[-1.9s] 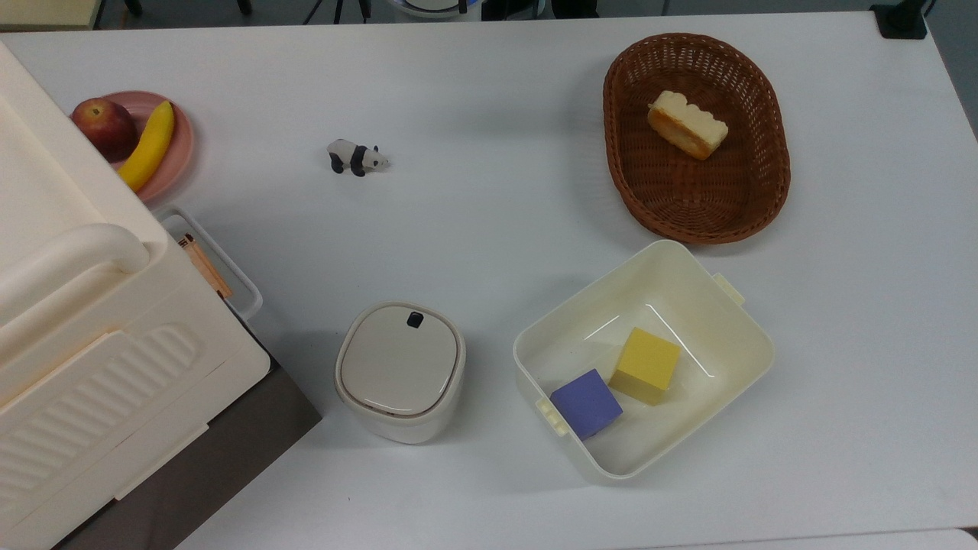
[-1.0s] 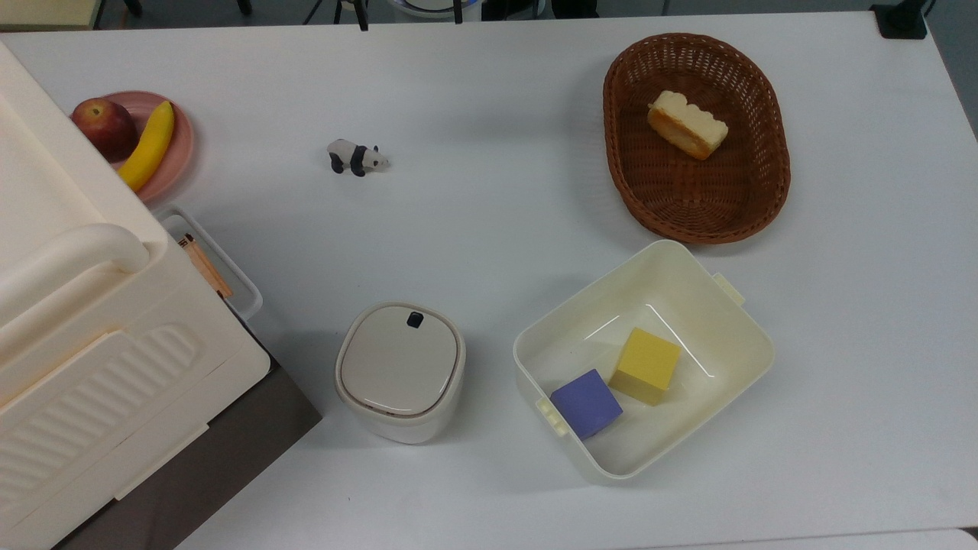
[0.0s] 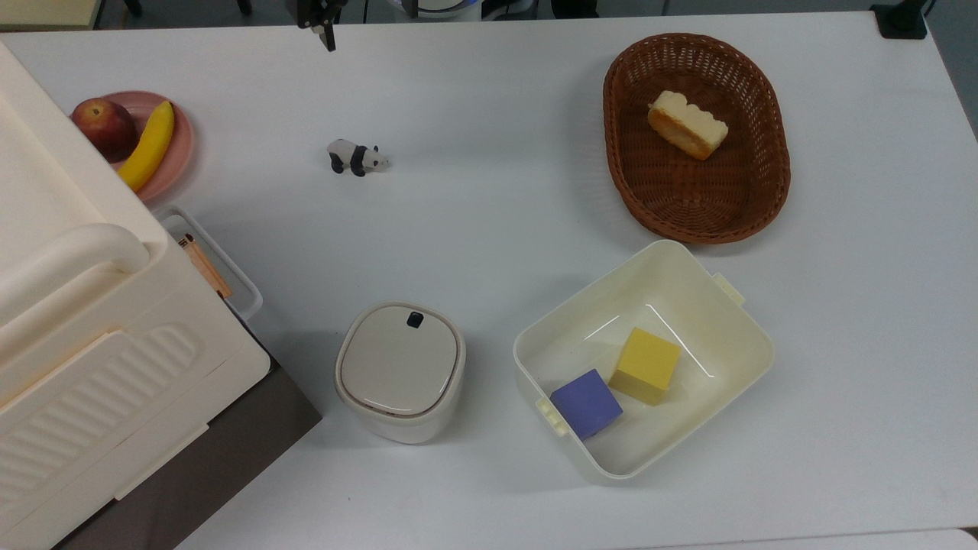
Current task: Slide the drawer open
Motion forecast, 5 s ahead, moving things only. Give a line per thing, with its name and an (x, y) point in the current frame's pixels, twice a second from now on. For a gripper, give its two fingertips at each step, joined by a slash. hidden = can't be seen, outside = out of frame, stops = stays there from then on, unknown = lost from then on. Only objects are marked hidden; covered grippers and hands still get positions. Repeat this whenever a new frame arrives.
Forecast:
gripper: (338, 41)/(418, 17) (332, 44)/(408, 15) (328, 47)/(403, 16) (328, 47)/(403, 16) (328, 47)/(403, 16) (308, 135)/(375, 100) (304, 174)/(370, 137) (304, 174)/(370, 137) (274, 177)/(345, 144) (264, 196)/(336, 164) (256, 220)/(329, 189)

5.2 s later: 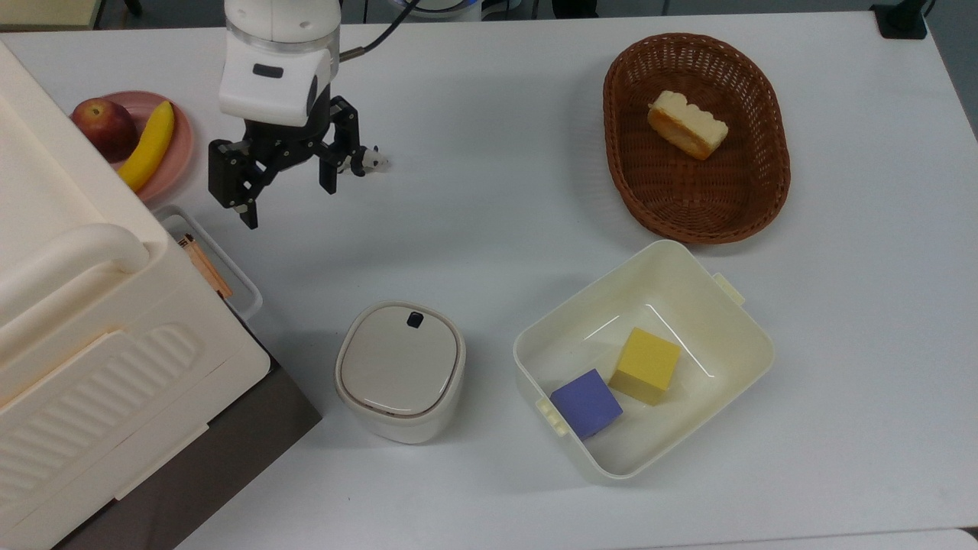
gripper: (250, 221)/(323, 191) (224, 219)/(300, 190) (208, 219)/(284, 192) (207, 224)/(282, 196) (200, 223)/(276, 196) (188, 226)/(264, 200) (189, 230)/(265, 204) (194, 238)/(266, 211) (200, 248)/(271, 220) stops

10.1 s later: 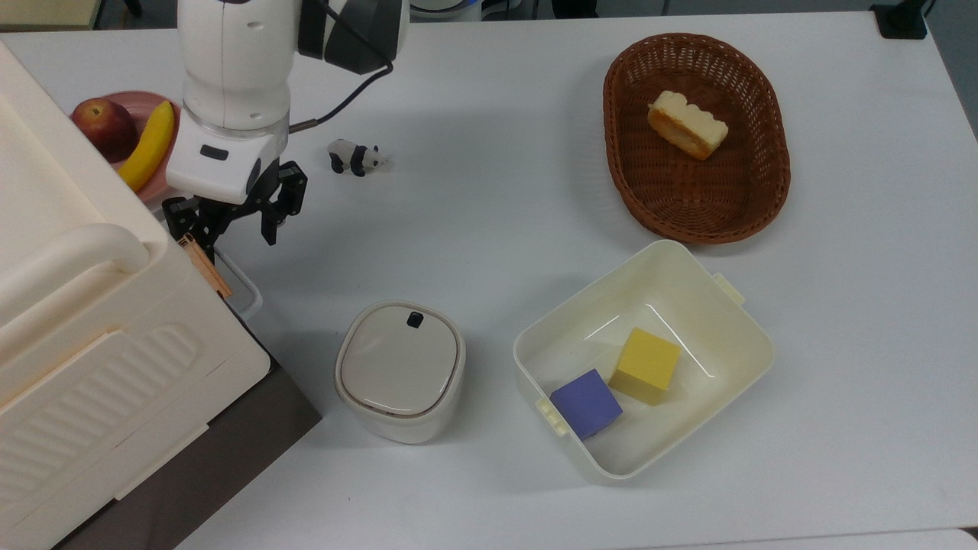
wooden drawer with white handle: (116, 336) (116, 336) (116, 336) (117, 336) (118, 334) (121, 332) (122, 332) (122, 332) (124, 331) (128, 327) (140, 317)
gripper: (210, 260)/(267, 240) (206, 259)/(261, 241) (211, 259)/(255, 245) (216, 258)/(248, 248) (217, 258)/(244, 249) (221, 256)/(236, 252) (223, 256)/(234, 252) (223, 256)/(234, 252) (224, 255)/(234, 252) (228, 252)/(239, 248) (241, 243)/(251, 239)

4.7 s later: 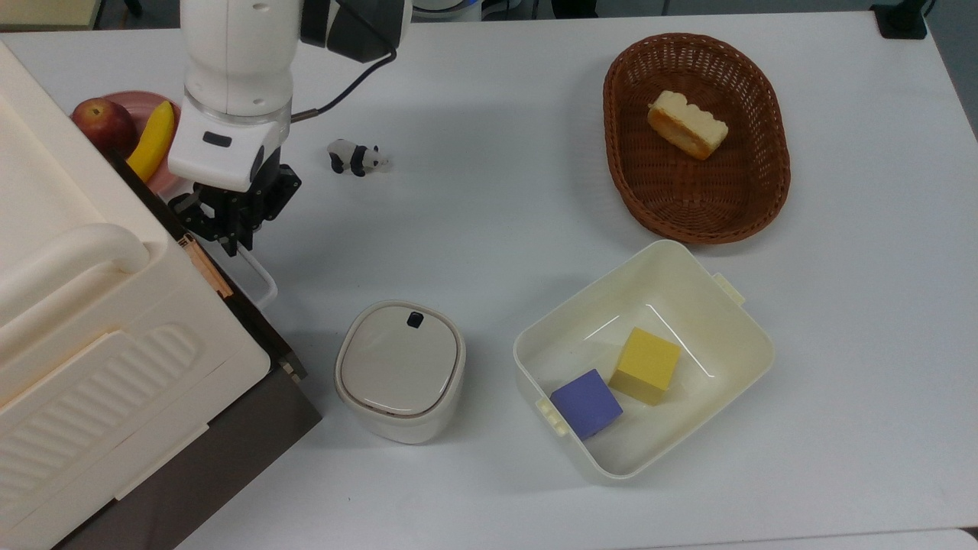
wooden drawer with white handle: (131, 324) (145, 312) (160, 299) (177, 286) (190, 280) stops
gripper: (232, 249)/(243, 246) (249, 238)/(259, 234) (262, 228)/(272, 224) (285, 210)/(293, 206) (292, 207)/(300, 203) (301, 207)/(309, 203) (302, 208)/(313, 202) (300, 208)/(318, 200) (301, 170)/(326, 162) (374, 128)/(453, 125) (393, 92)/(476, 96)

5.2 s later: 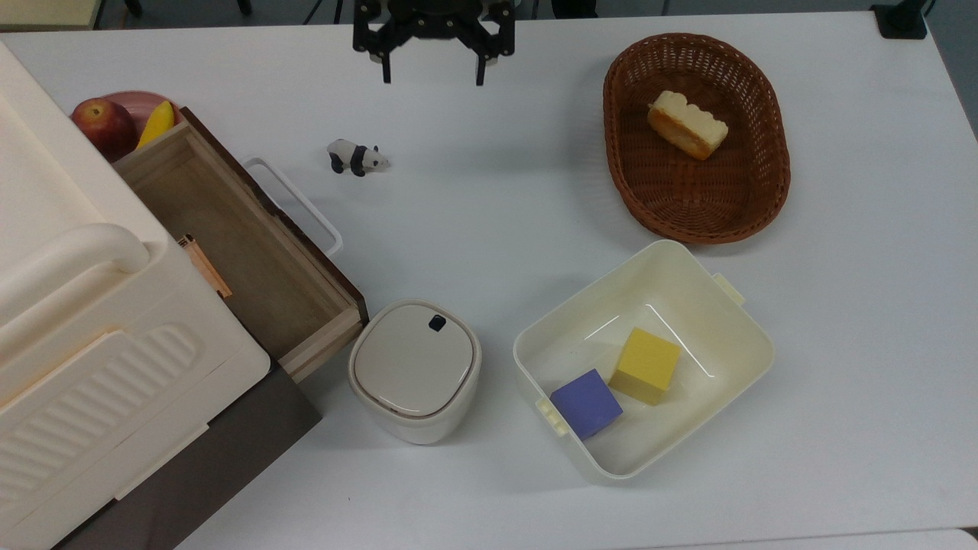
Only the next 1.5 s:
gripper: (391, 78)/(475, 81) (364, 37)/(450, 41) (358, 31)/(443, 35) (352, 30)/(437, 33)

